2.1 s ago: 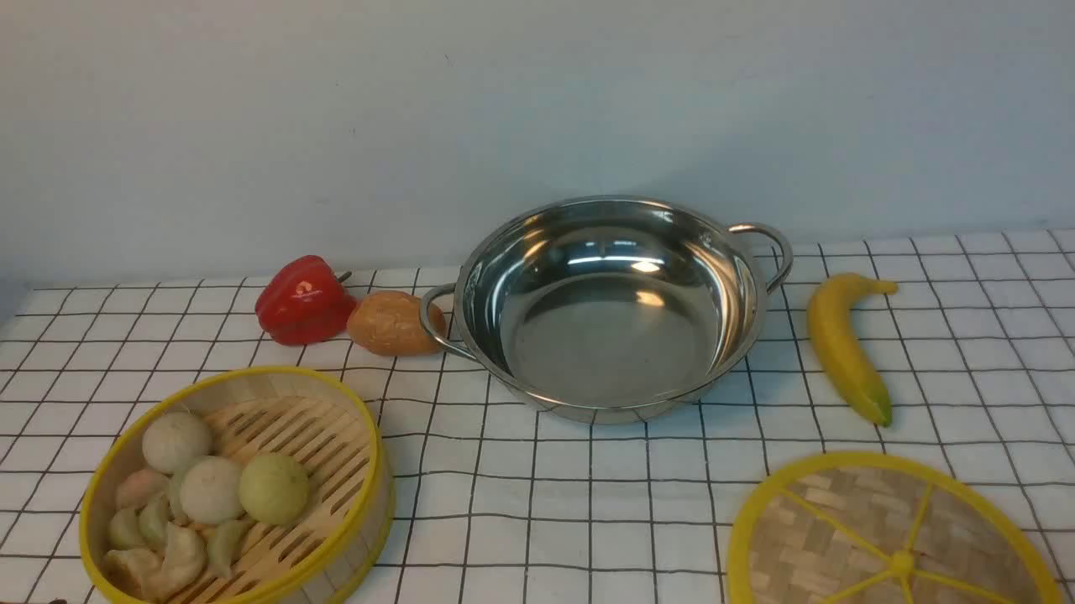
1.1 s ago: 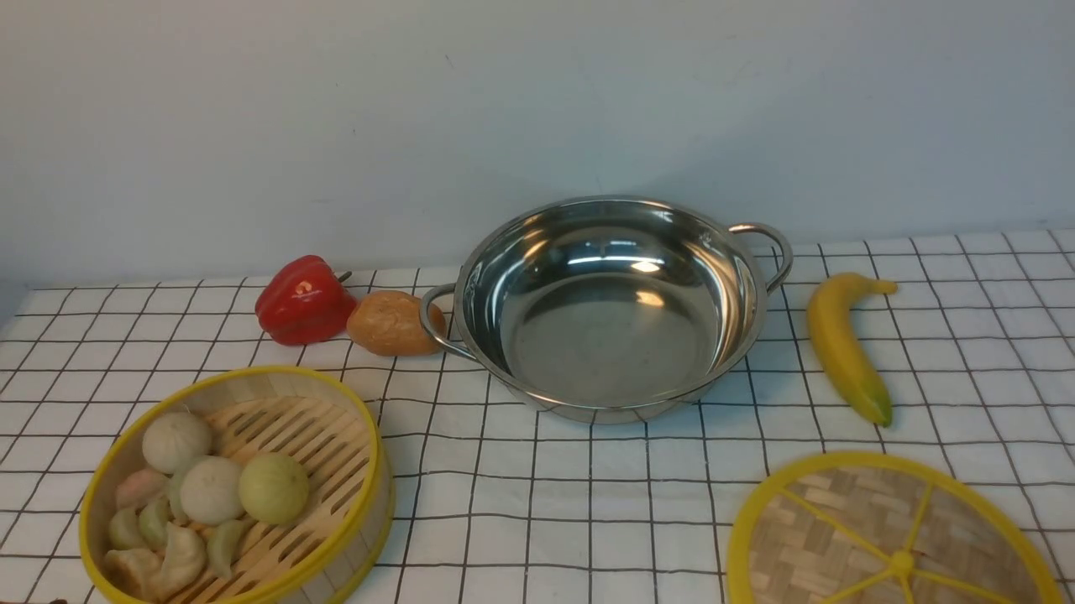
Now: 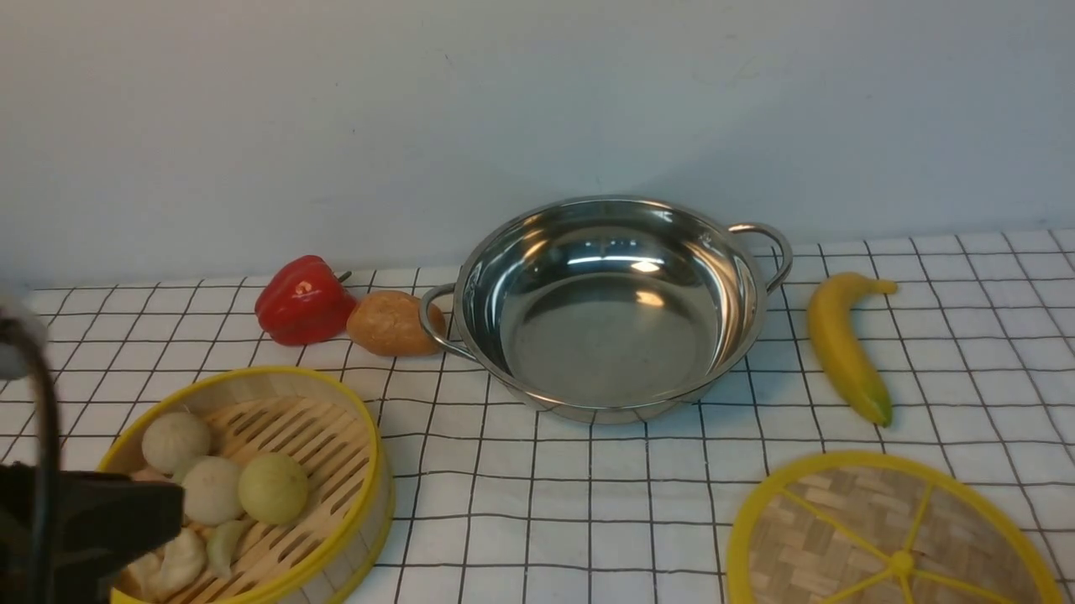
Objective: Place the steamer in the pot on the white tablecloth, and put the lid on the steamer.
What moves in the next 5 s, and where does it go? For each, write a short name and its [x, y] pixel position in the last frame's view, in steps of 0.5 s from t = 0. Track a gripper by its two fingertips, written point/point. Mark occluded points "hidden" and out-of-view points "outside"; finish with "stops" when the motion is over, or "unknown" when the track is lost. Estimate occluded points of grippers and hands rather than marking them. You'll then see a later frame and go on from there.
bamboo steamer with dumplings: [237, 492] [237, 492] [236, 493] [236, 494] [240, 473] [263, 366] [309, 282] [443, 289] [576, 297] [597, 311] [601, 312]
robot's left gripper: [121, 498]/[164, 506] [303, 466]/[330, 471] [329, 467]/[358, 472] [357, 469]/[396, 477] [376, 487]/[385, 489] [289, 408]/[297, 411] [423, 281]/[431, 285] [588, 272]/[591, 279] [636, 347]/[638, 354] [630, 376]/[631, 382] [611, 280]/[647, 341]

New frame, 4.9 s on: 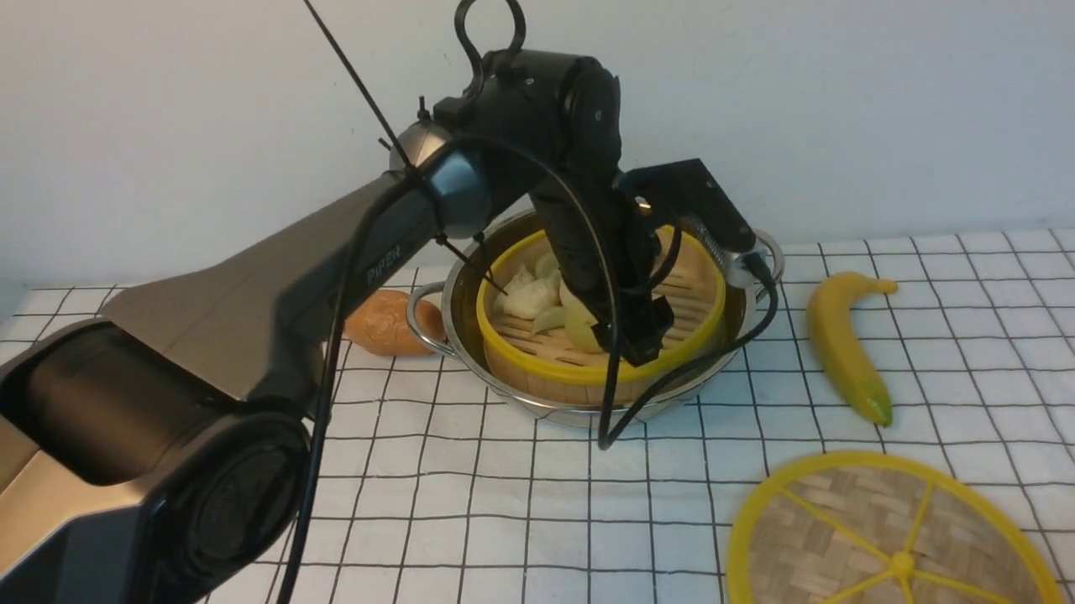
robot's left gripper: [618, 304]/[644, 355] [590, 55]/[659, 85] [540, 17]/[571, 25] [159, 218]/[185, 220] outside/[36, 602] outside outside stops
robot's right gripper: outside outside outside outside outside outside outside outside [1015, 487]/[1046, 484] [946, 530]/[979, 511] [900, 558]/[930, 539]

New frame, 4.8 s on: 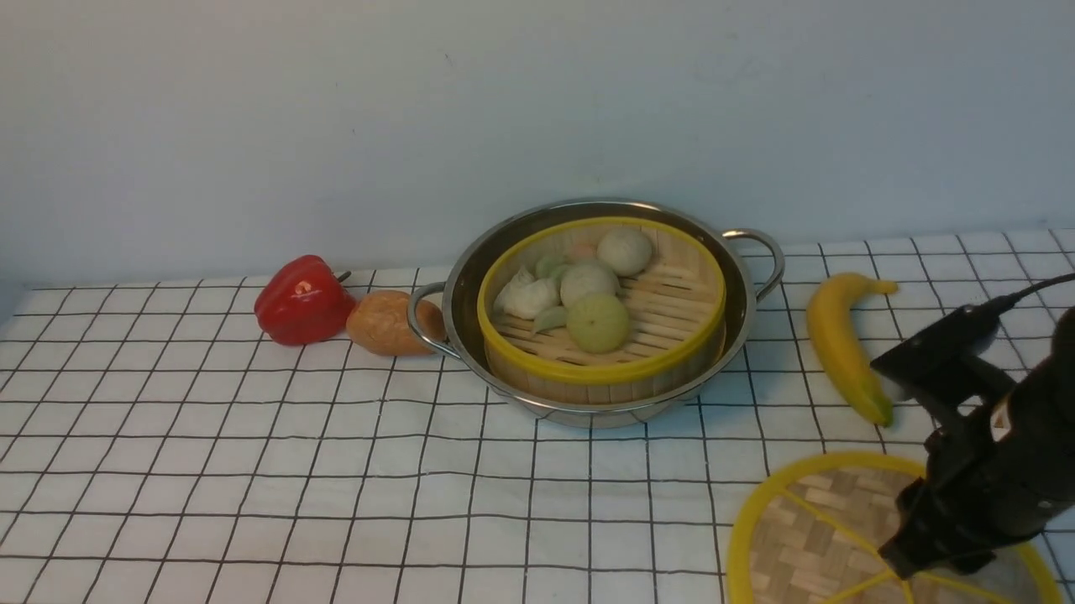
yellow-rimmed woven lid: [899, 564] [899, 564] [885, 500] [765, 332] [687, 272] [635, 283] [610, 288] [603, 289] stops
robot's right gripper: [913, 551]/[945, 532] [882, 569]/[908, 552] [883, 472]/[901, 460] [783, 297]/[799, 286] [658, 223]/[671, 213] [616, 247]/[627, 236] [600, 254]/[609, 242] [591, 247]/[599, 234] [585, 257]/[593, 244] [600, 197]/[632, 139] outside

